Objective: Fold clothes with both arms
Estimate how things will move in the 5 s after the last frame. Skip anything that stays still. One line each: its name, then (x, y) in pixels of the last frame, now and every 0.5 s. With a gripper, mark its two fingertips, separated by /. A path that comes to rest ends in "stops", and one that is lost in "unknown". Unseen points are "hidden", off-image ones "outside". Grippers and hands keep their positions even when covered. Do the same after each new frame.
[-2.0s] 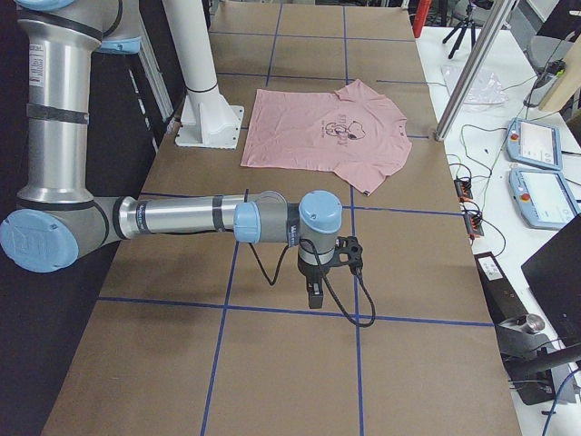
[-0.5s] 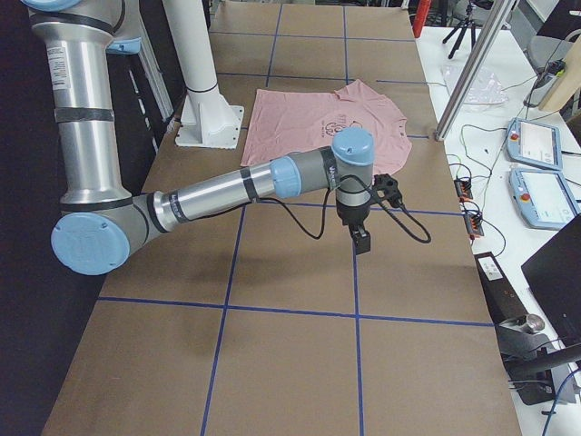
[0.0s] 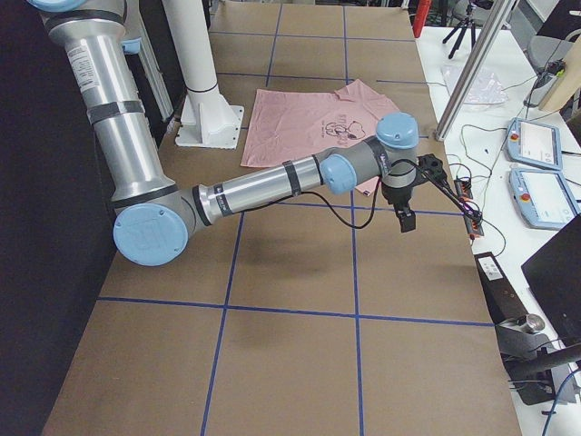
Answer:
robot's right gripper: (393, 204)/(406, 229) (402, 163)/(409, 186) (388, 160)/(390, 177) (379, 175)/(380, 186) (372, 182)/(373, 193) (368, 186)/(369, 197) (367, 190)/(368, 198) (369, 190)/(369, 191) (372, 166)/(372, 166) (369, 139)/(369, 139) (369, 133)/(369, 137)

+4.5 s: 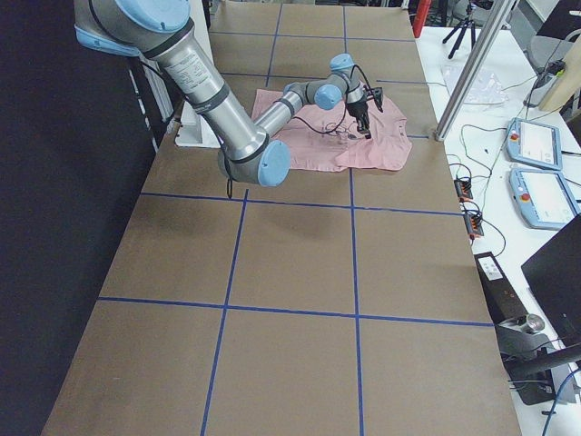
robot's left gripper: outside outside outside/(368, 6) (369, 28)/(363, 34) (366, 56)/(364, 62) (364, 71)/(363, 76) (362, 76)/(362, 81) (360, 79)/(360, 84) (358, 82)/(357, 87) stops
robot's right gripper: (369, 139)/(369, 139) (369, 133)/(369, 137) (379, 121)/(379, 134) (384, 144)/(391, 163) (375, 183)/(386, 205) (372, 188)/(383, 211) stops

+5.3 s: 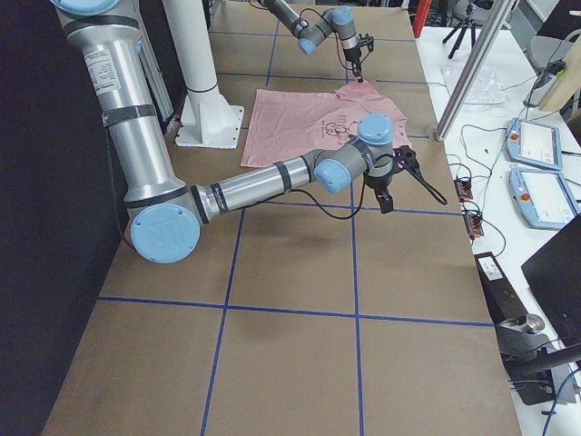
robot's left gripper: (362, 87)/(362, 87) (360, 95)/(360, 96) (357, 93)/(357, 98) (341, 77)/(339, 86) (311, 75)/(308, 82) (281, 83)/(280, 89) (270, 87)/(269, 93) (264, 90)/(264, 95) (262, 92)/(261, 96) stops
robot's right gripper: (374, 188)/(385, 211) (375, 187)/(385, 209) (375, 174)/(383, 197) (345, 140)/(347, 162) (295, 132)/(292, 152) (264, 138)/(259, 156) (259, 137)/(254, 156) (258, 137)/(252, 155) (257, 136)/(252, 155) (255, 136)/(250, 155) (249, 144)/(244, 160)

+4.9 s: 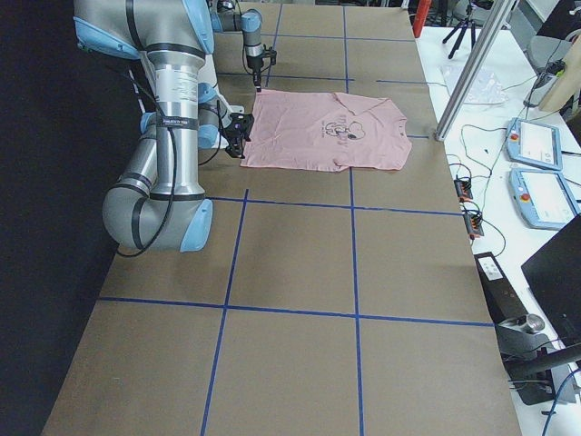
pink t-shirt: (326, 131) (326, 131) (326, 131) (326, 131) (326, 131) (326, 131) (324, 130) (320, 127) (317, 125) stops
robot's left gripper: (260, 94)/(260, 94) (260, 94)/(259, 94) (259, 94)/(259, 94) (259, 94)/(259, 94) (260, 94)/(259, 94) (259, 93)/(259, 93) (259, 93)/(259, 93) (259, 92)/(259, 93) (250, 73)/(250, 73) (244, 43)/(244, 43) (270, 52)/(270, 52)
robot's right gripper: (250, 141)/(244, 158) (249, 153)/(244, 167) (249, 158)/(244, 169) (248, 158)/(244, 169) (248, 159)/(244, 169) (248, 162)/(245, 168) (247, 162)/(246, 167) (247, 162)/(247, 163) (248, 142)/(247, 142) (247, 112)/(247, 112) (280, 106)/(280, 107)

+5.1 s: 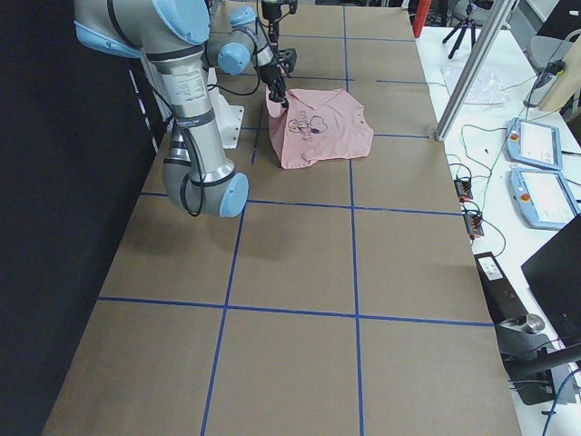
pink t-shirt: (316, 124) (321, 125) (326, 125) (330, 125) stops
robot's left gripper: (274, 53)/(274, 53) (313, 59)/(313, 59) (341, 68)/(341, 68) (351, 77)/(350, 81) (347, 62)/(343, 73) (318, 65)/(315, 73) (297, 82)/(296, 88) (294, 87)/(294, 92) (293, 90)/(293, 94) stops
robot's right gripper: (285, 107)/(285, 107) (331, 122)/(331, 122) (359, 135)/(359, 135) (374, 150)/(373, 156) (376, 144)/(376, 158) stops

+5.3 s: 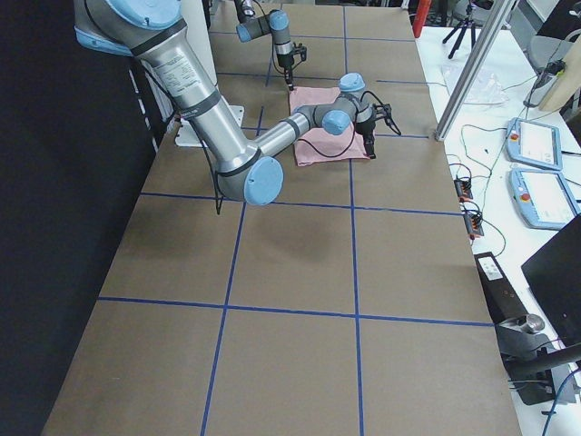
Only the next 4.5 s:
pink t-shirt: (330, 125) (340, 119) (350, 112) (363, 107) (368, 107) stops
robot's left gripper: (292, 92)/(292, 92) (309, 83)/(309, 83) (353, 75)/(353, 75) (393, 74)/(393, 74) (401, 68)/(399, 74) (396, 58)/(392, 70) stops
robot's right gripper: (372, 142)/(374, 158) (372, 142)/(374, 158) (372, 142)/(373, 158) (372, 142)/(373, 158) (372, 136)/(371, 152) (363, 120)/(359, 134) (349, 120)/(344, 131) (340, 123)/(336, 132) (334, 125)/(331, 134) (333, 129)/(331, 134)

